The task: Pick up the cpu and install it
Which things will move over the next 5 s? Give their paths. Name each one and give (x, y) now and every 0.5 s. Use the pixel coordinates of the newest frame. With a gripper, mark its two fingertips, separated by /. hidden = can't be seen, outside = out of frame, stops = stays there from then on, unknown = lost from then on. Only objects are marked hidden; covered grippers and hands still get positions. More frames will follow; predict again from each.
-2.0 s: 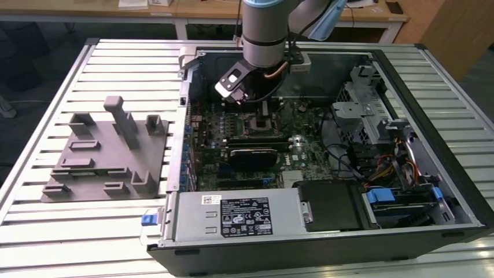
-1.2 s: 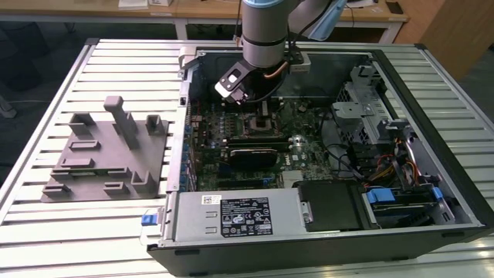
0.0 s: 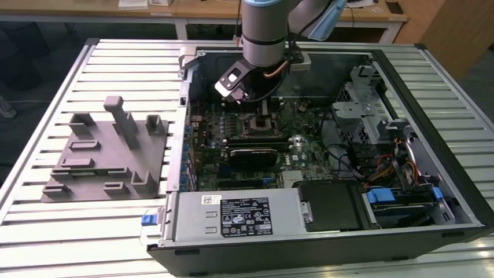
gripper: (260, 124)/(260, 124) (260, 123)/(260, 123) (261, 120)/(261, 120) (262, 117)/(262, 117) (262, 114)/(262, 114) (263, 113)/(263, 113) (263, 112)/(263, 112) stops

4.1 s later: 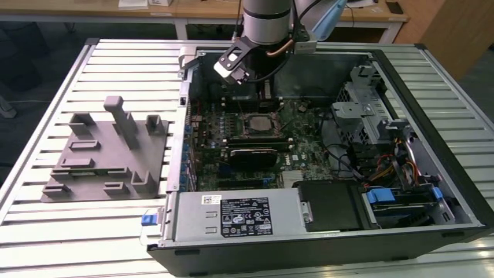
gripper: (263, 112)/(263, 111) (263, 111)/(263, 110) (263, 108)/(263, 108) (264, 106)/(264, 106) (264, 105)/(264, 105) (264, 105)/(264, 105) (266, 105)/(266, 105) (269, 105)/(269, 105) (273, 105)/(273, 105) (276, 105)/(276, 105) (279, 105)/(279, 105)

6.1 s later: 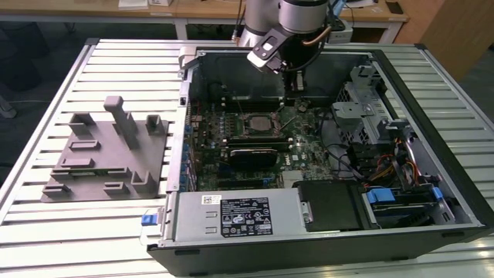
gripper: (289, 105)/(289, 105) (295, 105)/(295, 105) (301, 105)/(301, 105) (306, 105)/(305, 105) (306, 107)/(306, 107) (305, 110)/(305, 110) (304, 112)/(304, 112) (304, 112)/(304, 112) (300, 112)/(300, 112) (295, 112)/(295, 112) (290, 112)/(290, 112)

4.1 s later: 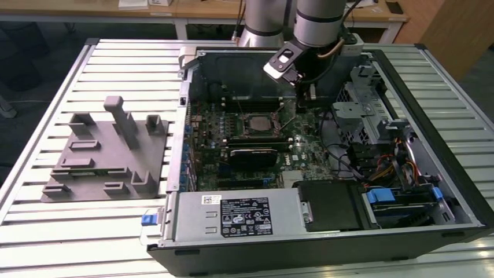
metal CPU socket load plate: (286, 117) (283, 116) (280, 115) (276, 115) (269, 118) (264, 121) (261, 124) stops
gripper: (299, 112)/(299, 112) (295, 112)/(294, 112) (289, 112)/(289, 112) (285, 113)/(285, 112) (283, 113)/(283, 112) (283, 113)/(283, 112) (281, 113)/(281, 113) (275, 114)/(275, 114) (272, 116)/(272, 115) (269, 118)/(269, 117) (265, 119)/(265, 119)

